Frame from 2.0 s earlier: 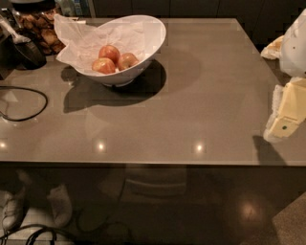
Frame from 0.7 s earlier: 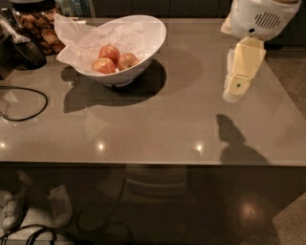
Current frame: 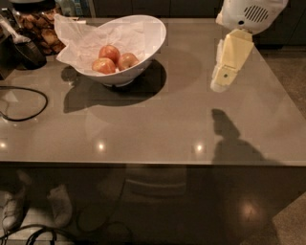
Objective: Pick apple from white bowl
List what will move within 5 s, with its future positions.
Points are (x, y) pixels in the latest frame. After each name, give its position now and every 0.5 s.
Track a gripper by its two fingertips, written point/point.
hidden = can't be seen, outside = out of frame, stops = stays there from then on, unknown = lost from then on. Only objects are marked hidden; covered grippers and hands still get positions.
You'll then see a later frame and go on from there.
robot gripper: (218, 89)/(218, 21) (188, 63)/(192, 1) (176, 57)/(183, 0) (162, 51)/(168, 0) (148, 45)/(153, 1) (139, 42)/(141, 1) (137, 45)/(137, 3) (133, 46)/(131, 6) (131, 45)/(128, 11) (129, 49)/(127, 16) (130, 52)/(127, 21)

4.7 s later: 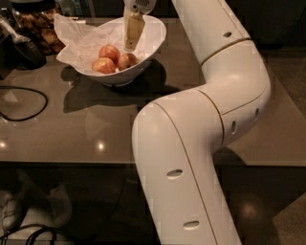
robot gripper: (129, 50)/(127, 18) (130, 54)/(127, 22) (131, 58)/(128, 27) (130, 63)/(128, 31) (131, 66)/(128, 36) (131, 68)/(128, 40) (132, 70)/(129, 43) (133, 72)/(129, 46) (133, 73)/(129, 48) (132, 74)/(129, 50) (132, 74)/(129, 52)

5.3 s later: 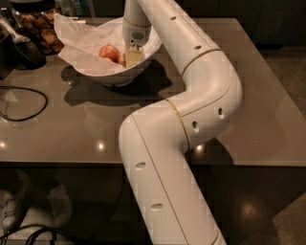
red apple: (128, 62) (128, 62) (129, 62) (126, 59) (125, 59) (125, 57) (127, 50) (125, 47) (122, 43) (119, 33) (114, 20)
robot gripper: (132, 74)/(129, 53) (132, 74)/(129, 54) (132, 73)/(129, 55) (129, 70)/(126, 51) (127, 70)/(125, 50) (128, 68)/(125, 48) (130, 62)/(126, 40) (128, 59)/(125, 36) (126, 56)/(122, 32) (124, 47)/(119, 22) (120, 35)/(115, 7)

